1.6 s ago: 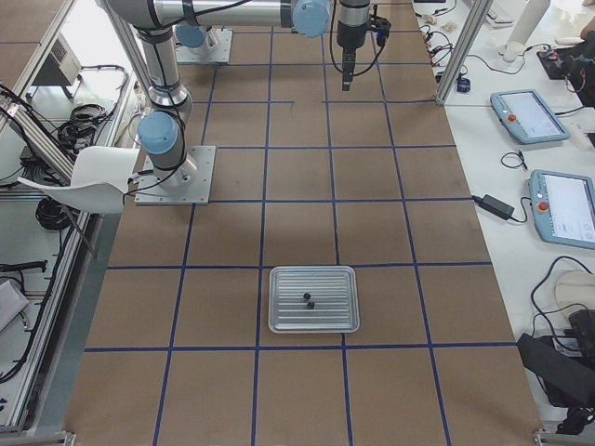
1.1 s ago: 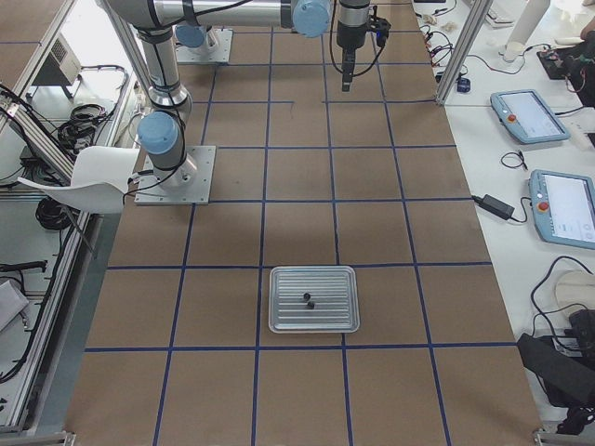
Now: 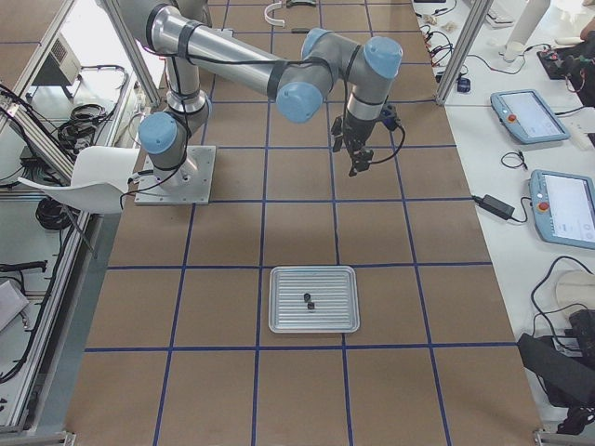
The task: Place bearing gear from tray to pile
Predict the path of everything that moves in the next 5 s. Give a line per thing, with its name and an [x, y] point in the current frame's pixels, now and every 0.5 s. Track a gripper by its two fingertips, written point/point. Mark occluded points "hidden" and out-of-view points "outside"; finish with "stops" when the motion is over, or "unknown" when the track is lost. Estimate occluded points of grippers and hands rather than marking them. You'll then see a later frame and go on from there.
small black bearing gear: [307, 296] [307, 296] [307, 296] [307, 296] [307, 296] [307, 296] hidden hidden [346, 212] [340, 165] [334, 119]
robot's right gripper: [336, 156]/[351, 178] [328, 230]/[354, 250] [311, 281]/[340, 287] [300, 294]/[326, 294] [303, 298]/[323, 298] [306, 299]/[319, 299] [308, 296]/[315, 296] [320, 271]/[328, 272] [343, 210]/[350, 213] [350, 152]/[356, 155] [336, 108]/[340, 112]

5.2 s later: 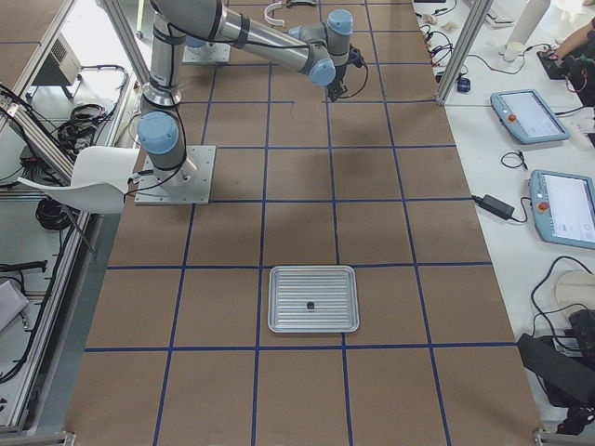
robot's left gripper: outside outside outside/[324, 7] [333, 26]/[335, 36] [334, 64]/[337, 77] [327, 83]/[330, 97] [326, 91]/[328, 99] [329, 89]/[330, 92] [335, 39]/[335, 43] [321, 2]/[320, 5] [308, 9]/[307, 11]
robot's right gripper: [330, 97]/[333, 100] [323, 87]/[326, 91] [336, 90]/[345, 105] [351, 133]/[365, 150] [324, 217]/[341, 239] [295, 281]/[316, 303] [298, 299]/[318, 318] [305, 297]/[323, 314] [309, 300]/[320, 310] [311, 303]/[316, 308] [323, 260]/[329, 265]

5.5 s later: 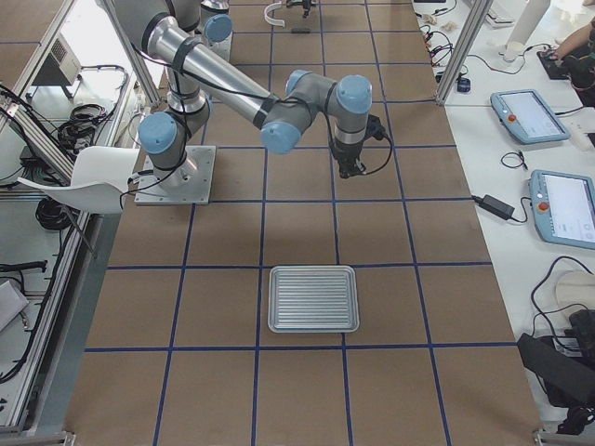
small black bearing gear: [344, 176] [336, 136] [329, 96] [325, 80] [325, 85] [324, 85] [324, 85] hidden hidden hidden hidden
robot's left gripper: [307, 13]/[306, 16] outside/[323, 7] [342, 7]/[338, 16] [340, 26]/[338, 34] [334, 43]/[333, 51] [326, 62]/[327, 71] [325, 74]/[327, 84] [324, 81]/[325, 88] [328, 81]/[329, 85] [331, 50]/[331, 54] [318, 21]/[317, 24]
robot's right gripper: [343, 173]/[347, 178] [336, 97]/[338, 102] [326, 72]/[327, 77] [328, 77]/[330, 82] [337, 70]/[344, 87] [333, 70]/[338, 88] [318, 57]/[321, 75] stops

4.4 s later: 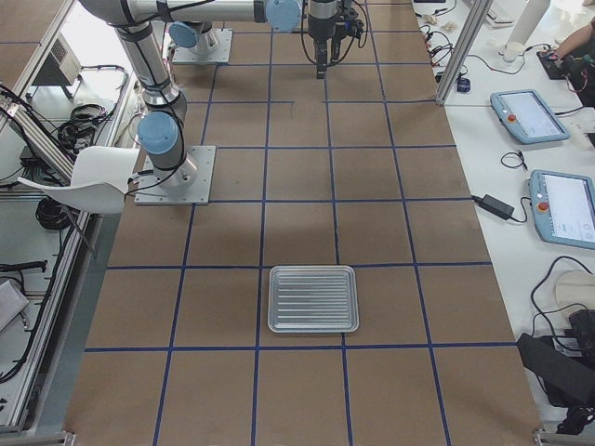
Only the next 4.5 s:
robot's left gripper: [332, 59]/[332, 63] [321, 26]/[320, 28] [306, 12]/[305, 14] [306, 13]/[305, 15] [308, 16]/[307, 18] [314, 9]/[312, 14] outside outside/[322, 5] outside outside

